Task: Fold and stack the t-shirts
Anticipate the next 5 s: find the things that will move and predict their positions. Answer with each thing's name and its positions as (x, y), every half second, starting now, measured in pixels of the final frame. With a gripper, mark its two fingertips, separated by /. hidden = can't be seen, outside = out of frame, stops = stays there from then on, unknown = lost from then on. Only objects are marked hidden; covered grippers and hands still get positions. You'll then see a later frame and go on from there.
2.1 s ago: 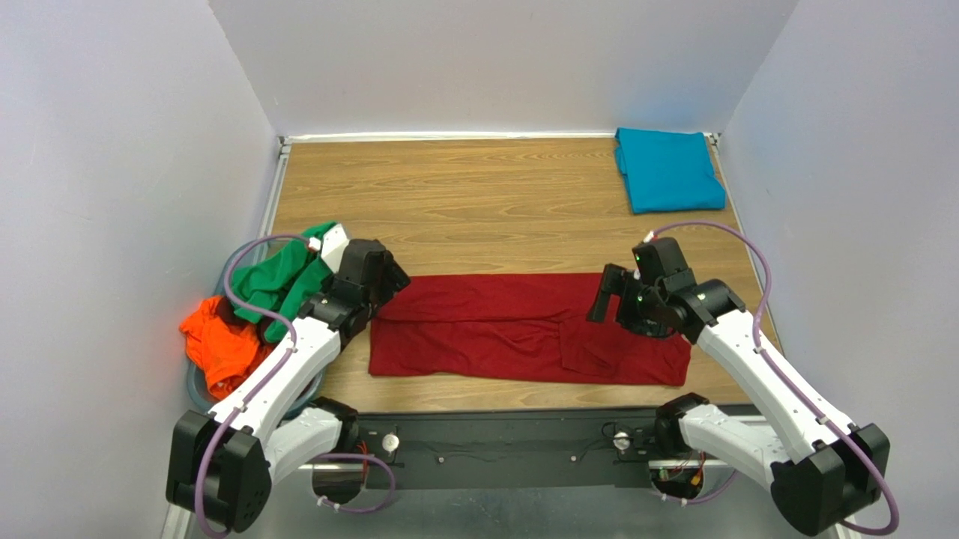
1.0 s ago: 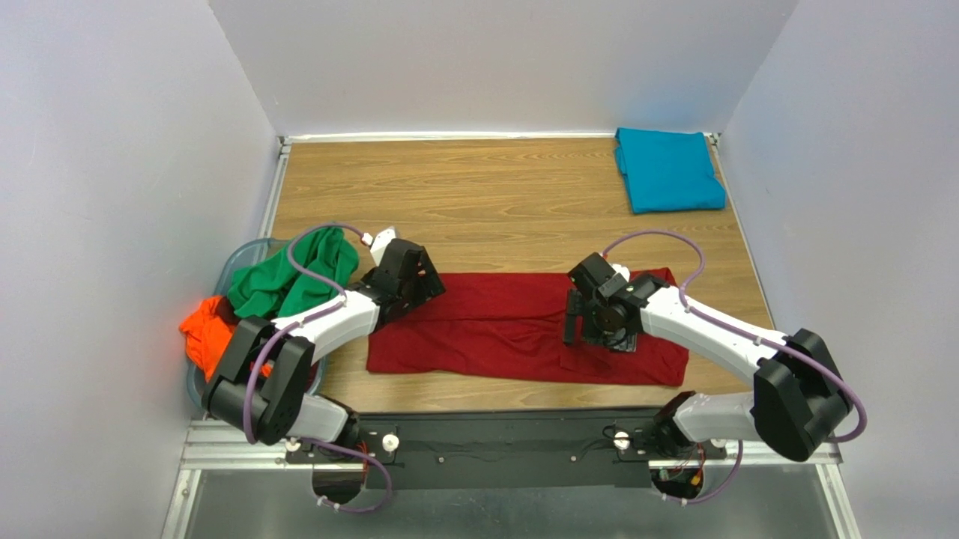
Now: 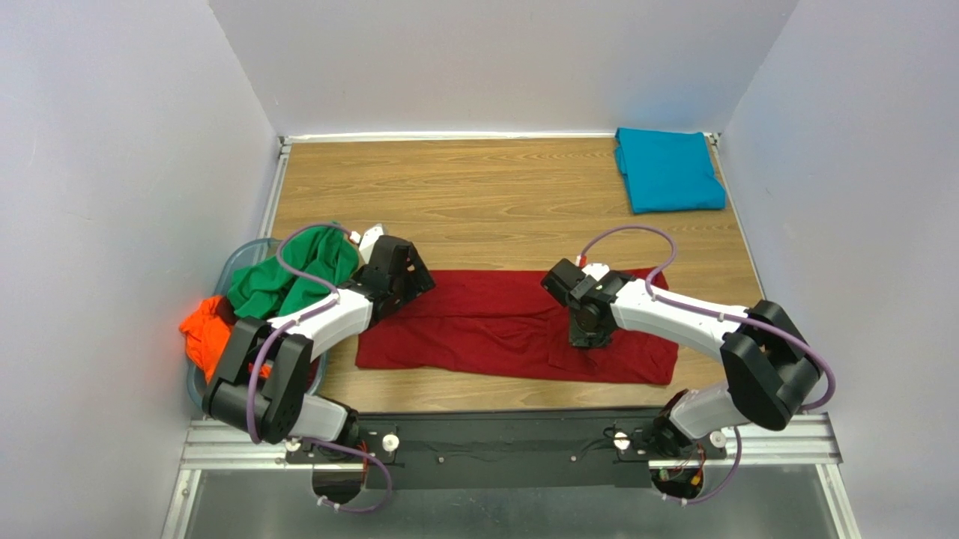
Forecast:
dark red t-shirt: (517, 325) (515, 325) (512, 325) (511, 326) (512, 325) (513, 317) (509, 299) (501, 289) (499, 279) stops
left gripper: (414, 247)/(432, 287) (412, 249)/(430, 290) (410, 252)/(428, 293) (410, 252)/(429, 293) (420, 242)/(440, 287) (433, 260)/(448, 304) (450, 269)/(467, 313) (473, 294)/(494, 338) (501, 302)/(518, 346) (501, 296)/(517, 344) (452, 343)/(465, 388)
right gripper: (574, 344)/(607, 344) (594, 353)/(629, 356) (610, 356)/(651, 370) (581, 327)/(643, 350) (561, 308)/(619, 330) (567, 284)/(620, 306) (545, 232)/(594, 247) (502, 192)/(549, 206) (479, 175)/(524, 190) (481, 178)/(526, 184) (529, 237)/(569, 243)

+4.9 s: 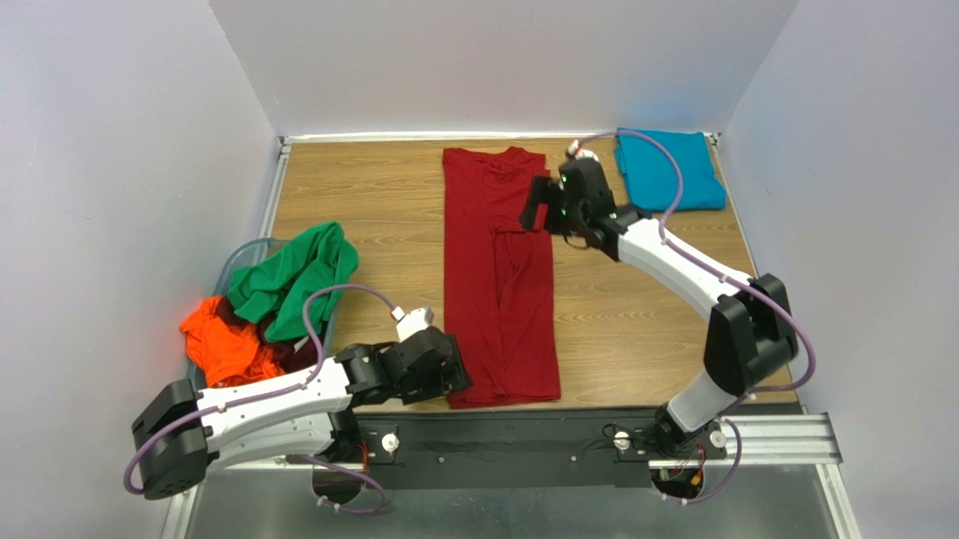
dark red t-shirt: (499, 277) (499, 277) (499, 277) (499, 277) (499, 277) (500, 281) (500, 268) (499, 243) (499, 236) stops
left gripper: (453, 337)/(468, 386) (449, 369)/(455, 398) (448, 389)/(451, 403) (447, 392)/(450, 403) (447, 392)/(450, 403) (447, 398)/(450, 406) (457, 355)/(460, 361) (452, 291)/(455, 297) (459, 258)/(460, 264) (460, 241)/(462, 247) (462, 235)/(463, 241)
right gripper: (526, 228)/(566, 234) (541, 276)/(581, 283) (534, 338)/(571, 337) (551, 382)/(573, 382) (556, 397)/(566, 397) (558, 401)/(565, 401) (554, 359)/(560, 362) (545, 299)/(550, 304) (546, 264)/(550, 269) (546, 248)/(550, 252) (539, 244)/(545, 247)

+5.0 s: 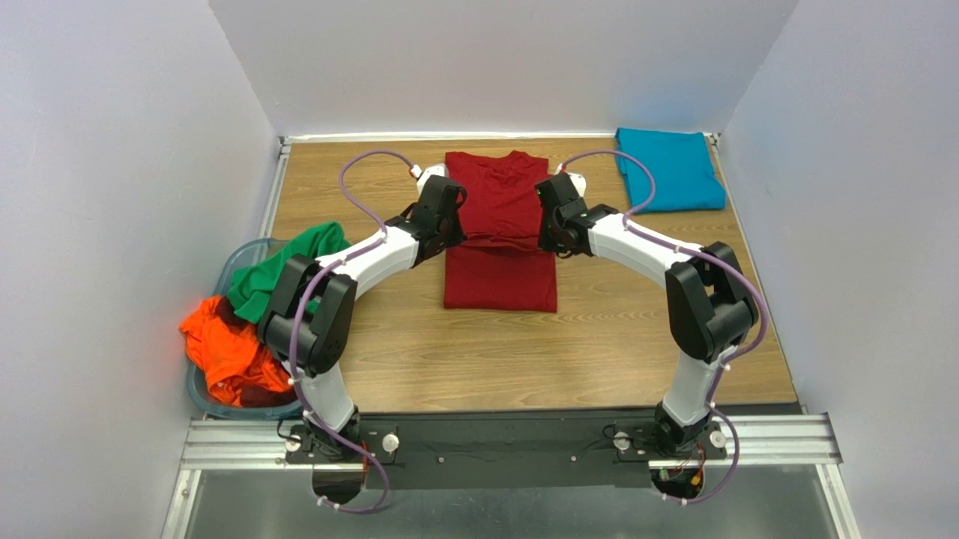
left gripper: (462, 235)/(463, 241) (462, 190)/(477, 237) (417, 239)/(442, 281) (361, 257)/(411, 286) (370, 252)/(415, 286) (378, 250)/(421, 286) (400, 252)/(434, 293) (436, 258)/(454, 298) (439, 287)/(447, 305) (442, 298)/(447, 305) (444, 298)/(448, 305)
right gripper: (539, 244)/(545, 247) (527, 241)/(563, 247) (504, 262)/(542, 263) (487, 265)/(527, 265) (482, 252)/(521, 250) (478, 217)/(515, 223) (502, 214)/(539, 222) (535, 260)/(569, 269) (542, 275)/(578, 283) (537, 310)/(571, 311) (548, 308)/(561, 310)

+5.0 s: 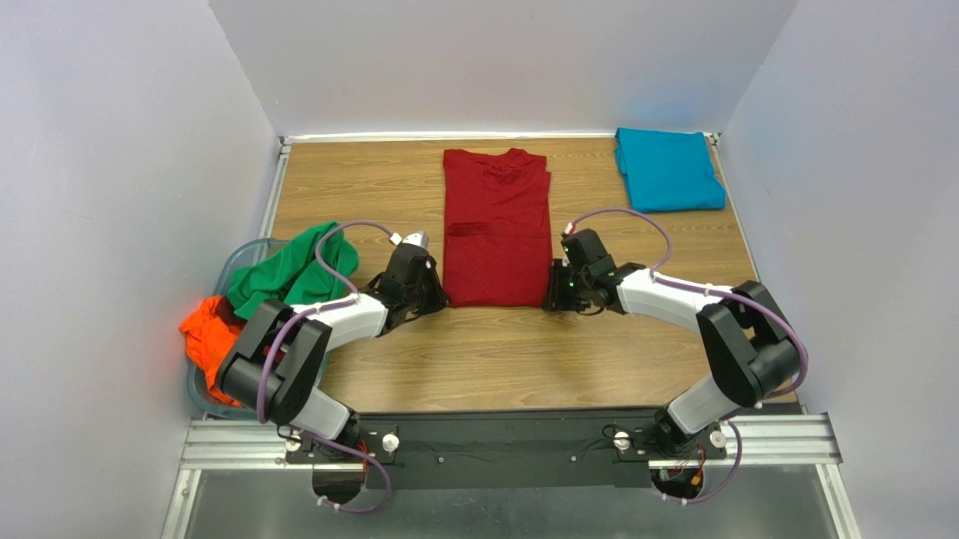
dark red t-shirt: (498, 229) (498, 237) (489, 269) (482, 286) (481, 291) (479, 290) (479, 287) stops
left gripper: (444, 298)/(448, 305) (439, 305)/(442, 311) (425, 289)/(427, 295) (418, 279)/(419, 285) (415, 274)/(416, 280) (415, 265)/(416, 271) (423, 251)/(425, 257) (429, 240)/(431, 246) (429, 235)/(430, 243) (420, 186)/(442, 232) (338, 232)/(387, 260)
right gripper: (548, 308)/(560, 310) (554, 308)/(560, 311) (552, 316)/(555, 321) (550, 308)/(553, 314) (547, 288)/(550, 295) (543, 268)/(546, 274) (541, 253)/(545, 258) (540, 244)/(544, 249) (534, 241)/(550, 244) (523, 241)/(563, 246) (538, 268)/(575, 272)

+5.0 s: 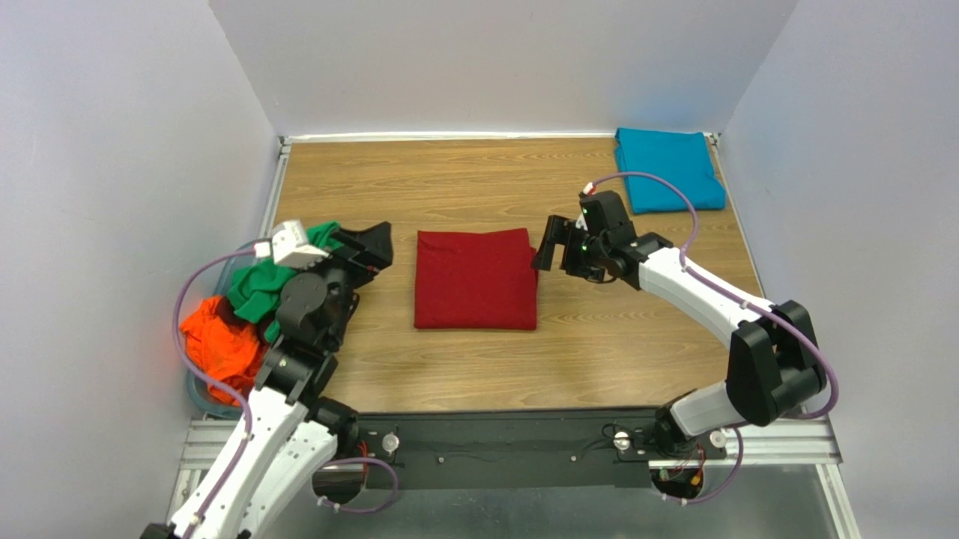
dark red t-shirt: (477, 280) (477, 280) (475, 280) (484, 269) (514, 243) (561, 206) (599, 183) (615, 175) (634, 168) (648, 161) (665, 157)
left gripper: (337, 232)/(387, 260) (333, 233)/(385, 263) (330, 238)/(383, 268) (330, 240)/(382, 269) (330, 240)/(382, 269) (327, 240)/(380, 269) (324, 240)/(376, 268) (333, 235)/(382, 265) (334, 229)/(385, 259) (335, 217)/(387, 246) (339, 209)/(390, 240)
right gripper: (538, 268)/(575, 273) (524, 272)/(560, 276) (514, 276)/(537, 277) (520, 260)/(532, 262) (537, 236)/(544, 239) (565, 204)/(573, 206) (596, 181)/(604, 183) (609, 171)/(616, 172) (618, 163)/(626, 165) (627, 157)/(635, 158) (645, 150)/(652, 151)

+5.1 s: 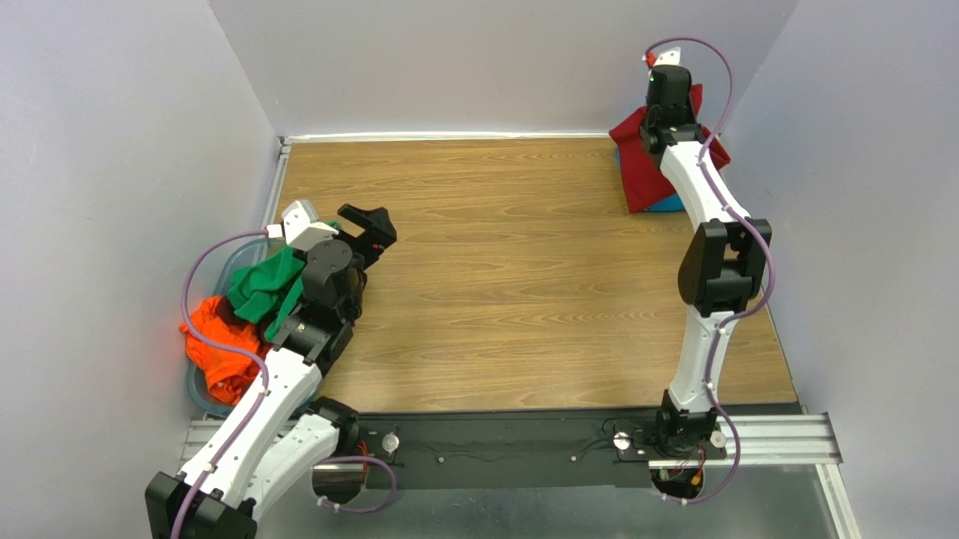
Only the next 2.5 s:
left gripper: (340, 208)/(391, 240) (349, 198)/(397, 231) (363, 187)/(406, 225) (366, 186)/(409, 223) (358, 187)/(405, 225) (352, 221)/(399, 256)
right gripper: (649, 148)/(656, 150) (661, 157)/(668, 159) (668, 157)/(677, 159) (661, 150)/(718, 147) (656, 160)/(722, 159) (649, 235)/(685, 254)

